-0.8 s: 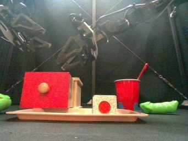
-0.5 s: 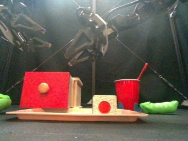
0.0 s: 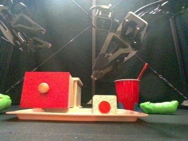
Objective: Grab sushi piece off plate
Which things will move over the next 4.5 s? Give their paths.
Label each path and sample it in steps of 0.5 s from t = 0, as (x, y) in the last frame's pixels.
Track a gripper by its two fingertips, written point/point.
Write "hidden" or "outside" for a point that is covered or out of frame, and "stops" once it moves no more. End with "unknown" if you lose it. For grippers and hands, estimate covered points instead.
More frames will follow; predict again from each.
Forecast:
right gripper: (94, 70)/(93, 78) (99, 85)/(97, 87) (100, 93)/(98, 92) (100, 96)/(98, 94) (99, 98)/(97, 96) (99, 98)/(98, 96) (100, 99)/(98, 96) (99, 100)/(98, 97) (100, 103)/(99, 99) (99, 104)/(99, 101)

